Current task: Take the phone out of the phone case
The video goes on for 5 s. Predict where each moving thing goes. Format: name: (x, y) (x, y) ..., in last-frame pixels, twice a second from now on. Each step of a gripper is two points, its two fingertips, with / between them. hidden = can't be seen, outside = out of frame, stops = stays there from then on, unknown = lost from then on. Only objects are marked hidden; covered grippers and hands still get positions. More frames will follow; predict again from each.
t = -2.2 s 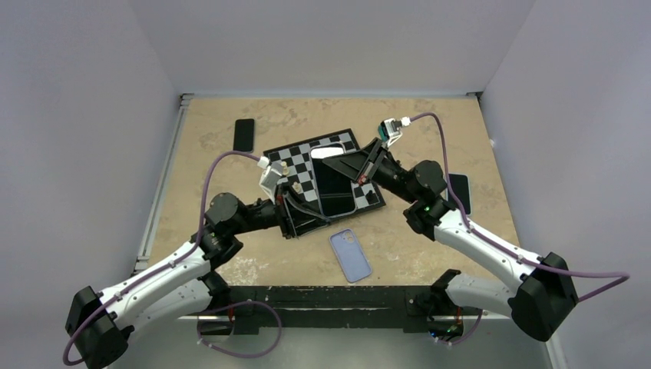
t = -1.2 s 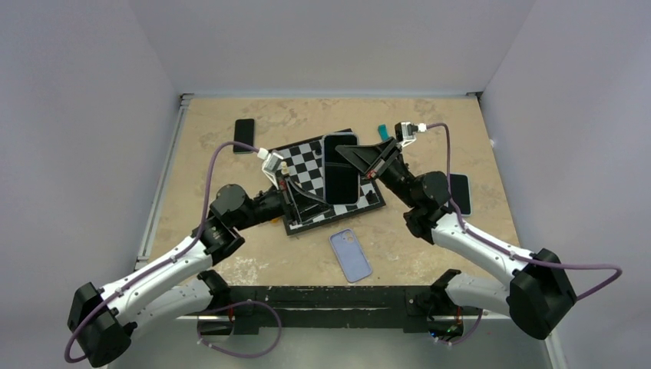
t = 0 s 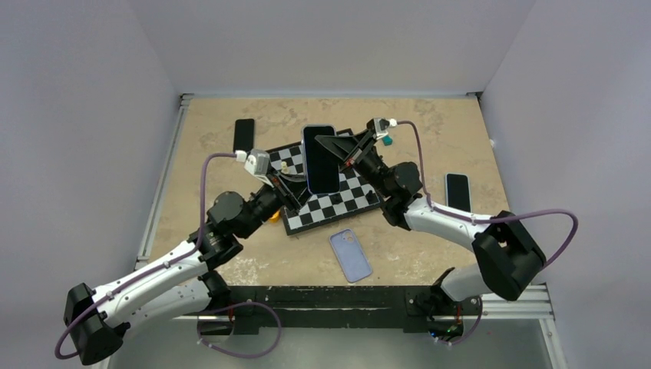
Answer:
black phone: (320, 159) (327, 166) (335, 170) (334, 170) (336, 169) (335, 169) (334, 169) (335, 166) (333, 169) (330, 175) (315, 165)
clear phone case with white ring: (320, 159) (327, 166) (335, 170) (334, 170) (336, 169) (335, 169) (334, 169) (335, 166) (334, 169) (331, 176) (332, 195)
robot's left gripper: (317, 175)/(319, 176) (307, 192)/(317, 201) (320, 209)/(321, 213) (324, 209)/(326, 211) (329, 206)/(332, 207) (325, 209)/(326, 211) (330, 210)/(331, 211) (330, 206)/(332, 207) (325, 198)/(327, 197) (326, 187)/(328, 186) (323, 178)/(323, 177)
robot's right gripper: (314, 139)/(312, 141) (325, 152)/(324, 153) (327, 150)/(326, 150) (327, 150)/(326, 150) (330, 149)/(329, 149) (330, 149)/(329, 149) (328, 149)/(327, 150) (326, 148)/(326, 149) (332, 146)/(332, 146) (321, 159)/(321, 159) (322, 177)/(323, 173)

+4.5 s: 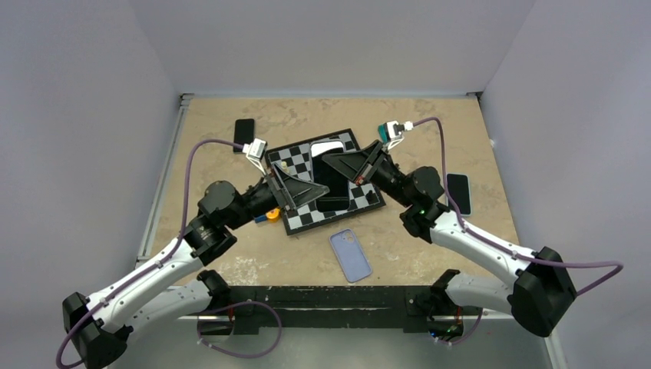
black phone: (330, 175) (315, 165) (300, 155) (270, 159) (242, 165) (228, 167) (221, 169) (234, 168) (252, 162) (236, 139) (215, 133)
clear phone case with white ring: (331, 176) (332, 196) (334, 215) (319, 237) (319, 237) (324, 233) (329, 229) stops
robot's left gripper: (326, 187)/(328, 186) (323, 178)/(323, 178) (304, 165)/(304, 165) (273, 170)/(274, 169) (246, 174)/(247, 174) (226, 177)/(227, 177) (226, 179)/(227, 178) (237, 178)/(238, 177) (256, 171)/(257, 170) (243, 141)/(244, 140) (216, 139)/(217, 139)
robot's right gripper: (322, 159)/(322, 159) (321, 177)/(322, 173) (332, 190)/(334, 185) (326, 218)/(344, 210) (299, 267)/(313, 242) (313, 254)/(321, 234) (322, 237)/(322, 237) (318, 238)/(334, 218) (335, 220)/(357, 214) (347, 222)/(363, 223) (351, 221)/(365, 222)

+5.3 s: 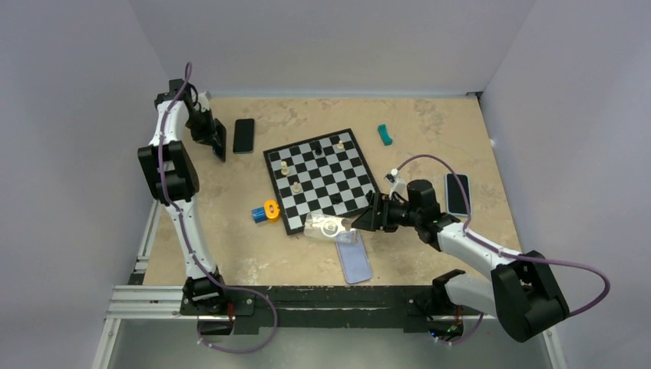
clear phone case with white ring: (331, 228) (331, 228) (331, 228) (330, 229) (329, 229) (330, 233) (333, 241) (342, 255) (346, 260) stops
robot's left gripper: (220, 145)/(221, 145) (221, 141)/(225, 139) (191, 139)/(217, 131) (237, 148)/(264, 140) (241, 164)/(266, 159) (243, 161)/(267, 157) (240, 159)/(265, 156) (241, 157)/(266, 155) (242, 158)/(266, 156) (254, 159)/(277, 161) (261, 163)/(284, 167)
robot's right gripper: (352, 224)/(365, 225) (352, 228)/(365, 228) (351, 225)/(364, 227) (350, 224)/(360, 226) (349, 219)/(355, 221) (347, 221)/(351, 222) (348, 219)/(348, 219) (364, 246)/(368, 248) (398, 180)/(420, 193) (473, 171)/(492, 192) (457, 175)/(475, 195)

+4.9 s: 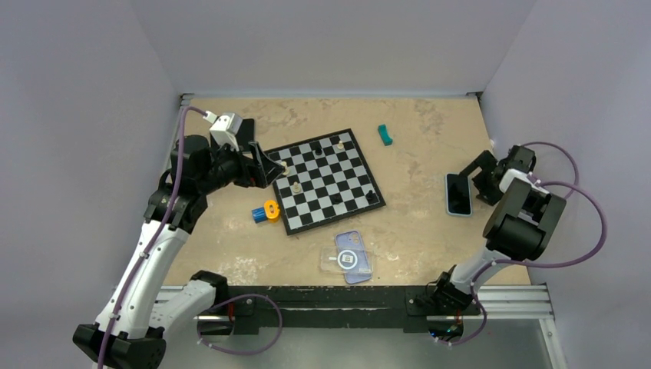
phone in light blue case: (458, 194) (445, 192) (442, 191) (438, 192) (407, 191) (369, 186) (363, 186) (361, 187) (360, 187) (357, 181) (370, 139)
black chess piece: (370, 195) (370, 195) (370, 195) (370, 195) hidden hidden (354, 199) stops
robot's left gripper: (261, 163)/(284, 167) (261, 163)/(284, 168) (262, 164)/(285, 169) (265, 163)/(287, 170) (292, 173)/(307, 181) (342, 191)/(360, 205) (340, 177)/(359, 190) (326, 183)/(344, 196) (325, 184)/(343, 197) (320, 185)/(338, 198) (300, 178)/(323, 176)
robot's right gripper: (459, 176)/(477, 195) (436, 175)/(457, 190) (427, 182)/(452, 190) (428, 182)/(449, 189) (412, 182)/(431, 190) (408, 171)/(408, 171) (390, 175)/(407, 184) (383, 186)/(389, 195) (378, 186)/(380, 191) (375, 180)/(375, 181) (396, 133)/(397, 133)

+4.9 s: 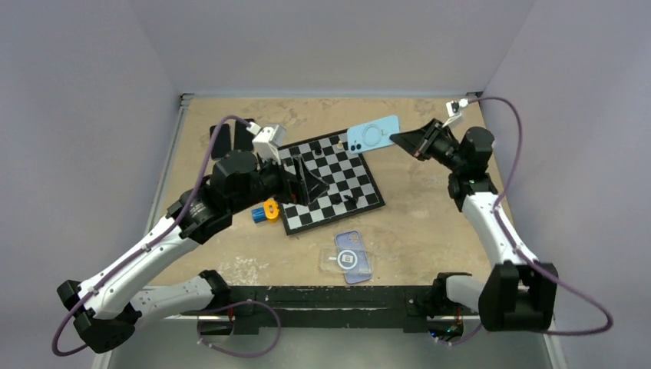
phone in light blue case: (373, 135) (356, 156) (334, 182) (307, 197) (307, 187) (315, 179) (322, 179) (326, 182) (327, 188) stops
robot's left gripper: (303, 180)/(328, 185) (322, 186)/(333, 160) (313, 206)/(317, 172) (309, 215)/(316, 186) (315, 199)/(316, 197) (316, 179)/(318, 180) (326, 184)/(327, 186) (326, 186)/(326, 188) (331, 193)/(331, 194) (324, 190)/(328, 196) (330, 204)/(330, 204)
robot's right gripper: (392, 137)/(393, 137) (377, 160)/(378, 159) (340, 190)/(341, 188) (315, 203)/(316, 201) (305, 222)/(316, 201) (338, 190)/(365, 173) (341, 177)/(349, 170) (352, 180)/(356, 165) (337, 164)/(339, 160) stops

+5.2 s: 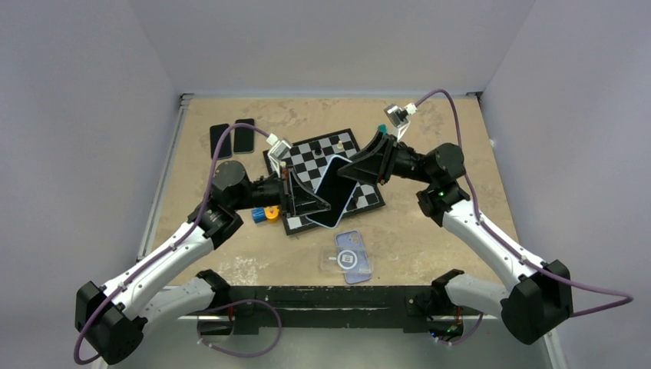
phone in light blue case: (332, 192) (334, 185) (334, 184) (336, 185) (338, 187) (338, 187) (335, 178) (332, 169) (326, 164) (328, 168) (339, 171)
robot's left gripper: (330, 203)/(330, 204) (331, 198)/(332, 201) (317, 217)/(318, 223) (321, 216)/(322, 221) (323, 217)/(322, 221) (326, 224)/(324, 227) (328, 213)/(328, 217) (328, 202)/(328, 203) (308, 169)/(309, 169) (294, 191)/(308, 203) (316, 203)/(318, 208)
robot's right gripper: (338, 170)/(337, 165) (336, 169)/(336, 168) (338, 166)/(337, 165) (337, 169)/(337, 168) (341, 172)/(339, 171) (336, 174)/(334, 173) (332, 169)/(330, 168) (322, 154)/(321, 153) (308, 138)/(307, 137) (328, 140)/(326, 140) (325, 143)/(324, 143)

